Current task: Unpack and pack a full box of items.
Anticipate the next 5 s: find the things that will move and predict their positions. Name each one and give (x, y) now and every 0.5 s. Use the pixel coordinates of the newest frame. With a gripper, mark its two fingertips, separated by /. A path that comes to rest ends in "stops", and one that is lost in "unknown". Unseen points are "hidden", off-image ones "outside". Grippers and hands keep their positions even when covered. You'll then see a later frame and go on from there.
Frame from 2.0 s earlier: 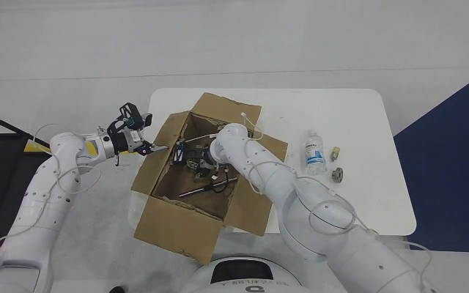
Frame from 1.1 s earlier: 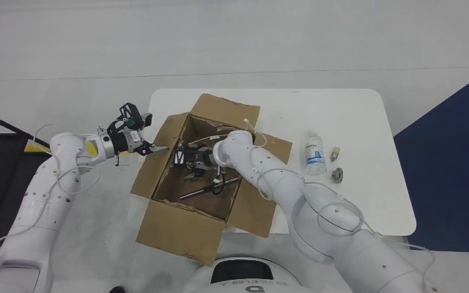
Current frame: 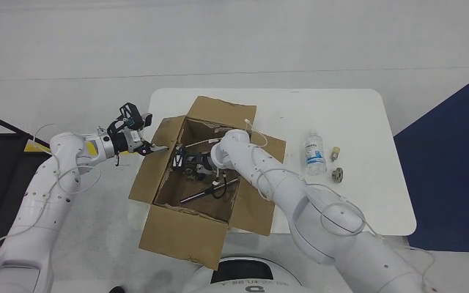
brass fitting: (335, 154) (335, 154) (334, 154) (334, 154) (336, 154) (339, 155) (342, 157) (345, 158) stops
robot's right gripper: (189, 182)/(190, 164) (192, 181)/(194, 164) (192, 185)/(193, 171) (193, 173)/(194, 171) (190, 159)/(190, 159) (192, 153)/(192, 153) (193, 176)/(194, 159) (191, 180)/(190, 165) (190, 179)/(189, 163) (190, 167)/(190, 166) (197, 157)/(197, 156)

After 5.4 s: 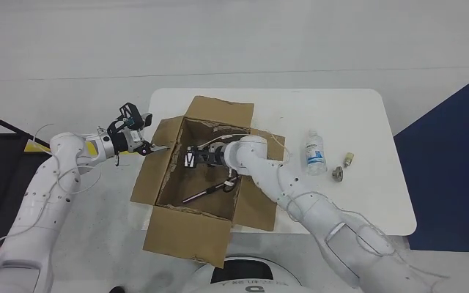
small silver valve: hidden (218, 147) (245, 131) (301, 144) (357, 156) (366, 159) (358, 158) (356, 161) (357, 163) stops
robot's right gripper: (200, 155)/(200, 154) (205, 154)/(205, 153) (246, 136)/(247, 135) (271, 139)/(272, 138) (364, 159)/(365, 159) (365, 161)/(366, 161) (357, 160)/(358, 160) (348, 161)/(359, 162) (350, 153)/(366, 154) (325, 160)/(364, 152) (255, 171)/(291, 134)

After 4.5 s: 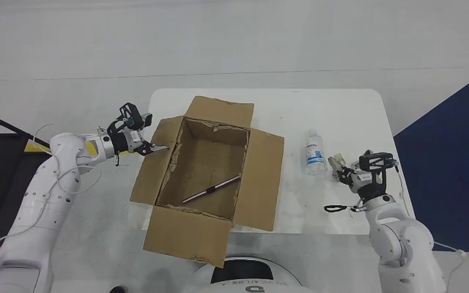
long metal rod: (211, 190) (211, 190) (211, 190) (211, 190) (211, 190) (211, 190) (210, 184) (207, 174) (218, 162) (240, 148) (262, 134)
robot's right gripper: (325, 160)/(364, 152) (255, 171)/(291, 134) (216, 180)/(235, 134) (206, 190)/(201, 156) (210, 203)/(203, 179) (214, 207)/(204, 176) (213, 193)/(209, 180) (208, 176)/(208, 175) (205, 162)/(205, 161) (213, 147)/(213, 146) (261, 137)/(262, 136)

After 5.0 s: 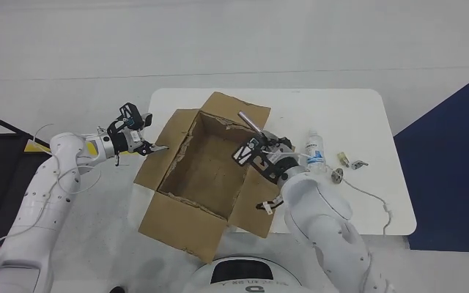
long metal rod: (262, 134) (310, 154) (357, 174) (370, 182) (363, 182) (358, 183) stops
robot's left gripper: (151, 114)/(168, 149) (151, 114)/(168, 149) (151, 114)/(168, 149) (151, 114)/(168, 149) (151, 114)/(168, 149) (151, 114)/(168, 149) (151, 114)/(168, 149) (151, 114)/(168, 149) (151, 114)/(168, 149) (151, 114)/(168, 149) (168, 126)/(181, 162)
robot's right gripper: (261, 137)/(262, 136) (279, 130)/(280, 130) (367, 164)/(369, 164) (370, 175)/(371, 175) (362, 175)/(363, 175) (355, 175)/(360, 177) (352, 174)/(362, 178) (356, 172)/(370, 179) (351, 152)/(378, 157) (310, 161)/(347, 144) (255, 189)/(281, 153)

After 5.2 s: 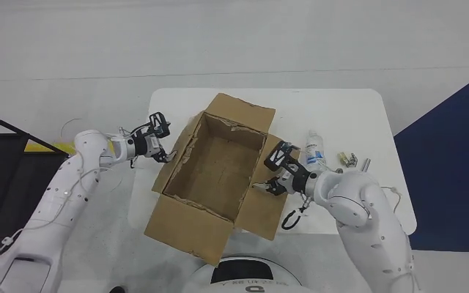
robot's left gripper: (169, 123)/(182, 159) (156, 112)/(174, 148) stops
robot's right gripper: (251, 190)/(277, 154) (247, 185)/(273, 147) (247, 185)/(273, 147) (247, 185)/(273, 147) (247, 185)/(273, 147) (246, 186)/(272, 146) (262, 178)/(297, 139) (274, 181)/(312, 143) (314, 139)/(366, 118) (327, 132)/(381, 117) (327, 132)/(381, 117)

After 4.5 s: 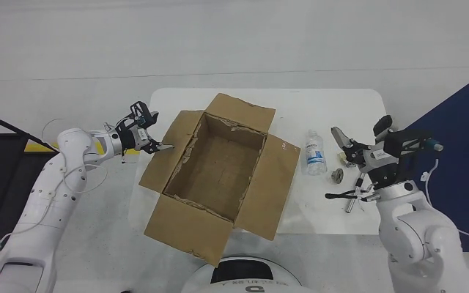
robot's right gripper: (327, 132)/(381, 117) (327, 132)/(381, 117) (326, 133)/(379, 120) (330, 161)/(365, 167) (349, 172)/(369, 180) (352, 170)/(370, 178) (351, 175)/(362, 179) (364, 177)/(365, 177) (367, 171)/(368, 172) (360, 170)/(361, 171) (357, 171)/(358, 171)

